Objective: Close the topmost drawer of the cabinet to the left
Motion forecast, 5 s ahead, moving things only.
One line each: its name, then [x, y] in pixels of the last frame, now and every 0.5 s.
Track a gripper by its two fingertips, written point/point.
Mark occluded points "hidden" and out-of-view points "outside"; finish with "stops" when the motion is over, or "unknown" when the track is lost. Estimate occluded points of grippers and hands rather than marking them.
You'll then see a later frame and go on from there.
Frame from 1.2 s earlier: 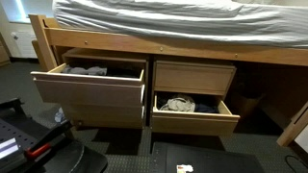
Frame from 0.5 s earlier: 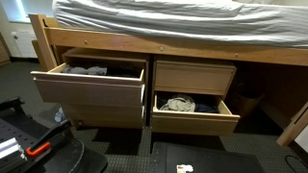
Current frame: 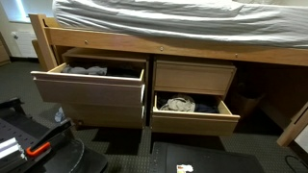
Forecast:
gripper: outside outside [113, 12]/[89, 9] [109, 46]/[88, 42] [107, 53]/[88, 47] [118, 70]/[103, 65] [118, 72]/[105, 68] [116, 92]/[107, 89] [119, 95]/[113, 89] [124, 98]/[119, 90] [127, 96]/[124, 87]

